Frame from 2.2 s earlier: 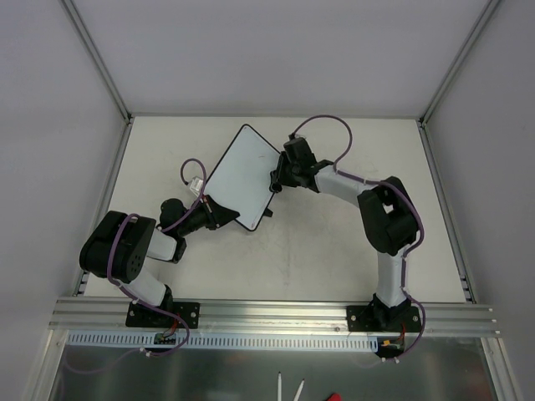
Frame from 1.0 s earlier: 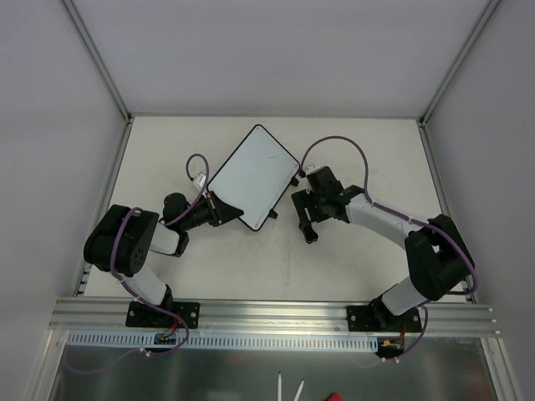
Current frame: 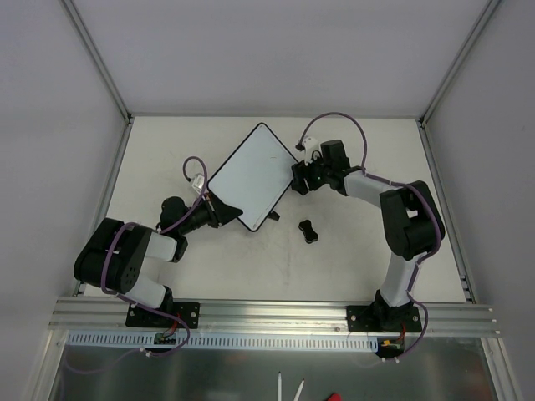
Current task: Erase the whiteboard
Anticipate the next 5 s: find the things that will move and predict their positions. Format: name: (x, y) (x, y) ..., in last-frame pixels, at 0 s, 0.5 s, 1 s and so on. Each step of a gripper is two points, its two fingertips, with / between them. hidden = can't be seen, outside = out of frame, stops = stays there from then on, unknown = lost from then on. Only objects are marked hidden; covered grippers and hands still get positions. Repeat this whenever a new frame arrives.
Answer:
black-framed whiteboard: (255, 176) (254, 178) (254, 179) (254, 178) (254, 178) (256, 177) (261, 176) (266, 175) (281, 173) (282, 176) (278, 179)
robot's left gripper: (241, 210)/(242, 210) (242, 211)/(243, 211) (242, 213)/(243, 212) (241, 210)/(242, 210) (242, 211)/(242, 211) (243, 210)/(244, 210) (245, 206)/(245, 206) (248, 201)/(249, 201) (253, 192)/(253, 192) (250, 191)/(250, 191) (245, 196)/(245, 196)
robot's right gripper: (293, 186)/(305, 178) (291, 181)/(299, 173) (291, 181)/(299, 174) (293, 181)/(301, 175) (293, 184)/(299, 179) (295, 183)/(296, 182) (299, 186)/(302, 185) (305, 191)/(308, 190) (307, 203)/(310, 203) stops

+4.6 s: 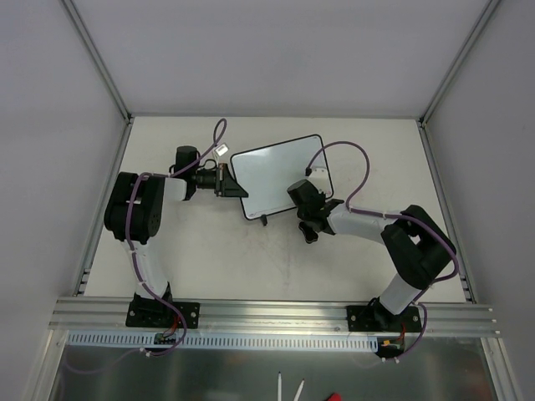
black bone-shaped eraser: (308, 231) (308, 231) (308, 231) (309, 231) (309, 218) (307, 181) (305, 154) (303, 151) (304, 150) (322, 146) (322, 147)
robot's right gripper: (307, 207)/(310, 207) (306, 205)/(312, 205) (299, 202)/(313, 201) (300, 226)/(312, 222) (308, 229)/(311, 228) (311, 165)/(314, 164) (305, 152)/(308, 151) (302, 148)/(305, 147) (305, 147)/(308, 146) (324, 143)/(327, 143) (325, 144)/(329, 143)

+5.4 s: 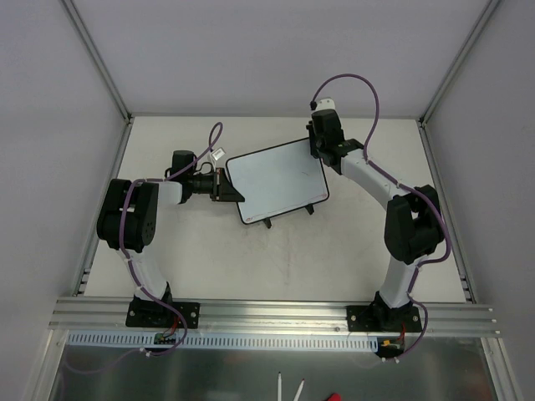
black bone-shaped eraser: (316, 148) (315, 148) (314, 148) (313, 149) (318, 166) (322, 181) (324, 189) (317, 170) (310, 152) (311, 151) (316, 166)
robot's right gripper: (317, 144)/(321, 143) (315, 141)/(318, 140) (316, 143)/(319, 142) (316, 146)/(320, 145) (318, 152)/(322, 151) (325, 184)/(328, 183) (323, 186)/(326, 186) (310, 159)/(313, 158) (309, 149)/(312, 148) (309, 146)/(312, 145) (314, 164)/(318, 163)

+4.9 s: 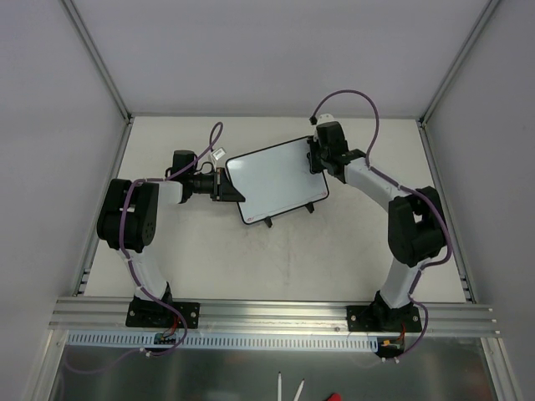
black bone-shaped eraser: (315, 162) (320, 182) (324, 196) (326, 204) (331, 219) (334, 230) (333, 231) (333, 233) (334, 234) (332, 231) (314, 192)
robot's right gripper: (314, 160)/(317, 160) (319, 182)/(322, 182) (322, 196)/(326, 195) (324, 202)/(328, 202) (334, 218)/(337, 218) (328, 227)/(338, 226) (328, 231)/(339, 230) (329, 233)/(339, 232) (329, 235)/(340, 234) (332, 235)/(337, 235) (314, 192)/(319, 191)

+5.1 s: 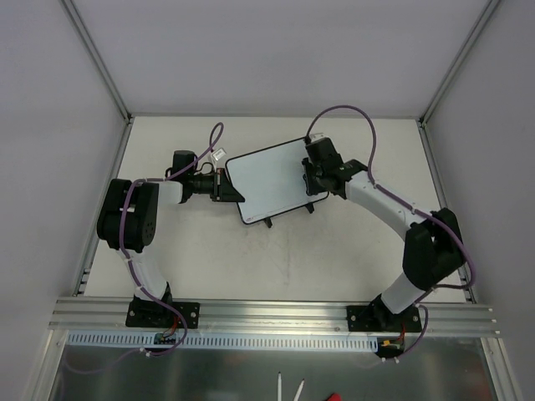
black bone-shaped eraser: (310, 185) (301, 167) (304, 171) (308, 177) (310, 178) (311, 178) (309, 175) (303, 172) (292, 169) (302, 166) (317, 165)
robot's right gripper: (311, 186)/(316, 185) (300, 168)/(305, 167) (304, 173)/(308, 172) (308, 179)/(312, 178) (310, 181)/(314, 182) (309, 180)/(314, 181) (308, 178)/(312, 178) (300, 174)/(305, 173) (291, 173)/(295, 172) (304, 168)/(308, 168) (316, 162)/(321, 162)

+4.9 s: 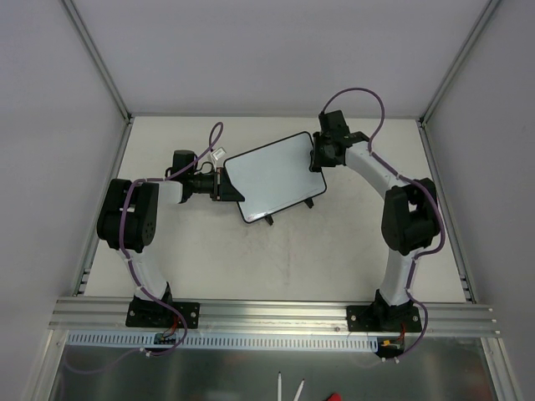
black bone-shaped eraser: (316, 160) (320, 175) (320, 181) (321, 178) (319, 179) (304, 185) (293, 189) (278, 195) (265, 201) (264, 202) (279, 196)
robot's right gripper: (315, 164)/(320, 164) (323, 173)/(328, 173) (319, 184)/(323, 184) (320, 181)/(324, 181) (316, 182)/(320, 182) (300, 188)/(305, 188) (290, 193)/(294, 193) (276, 198)/(280, 198) (260, 206)/(264, 206) (262, 205)/(267, 204) (279, 198)/(283, 198)

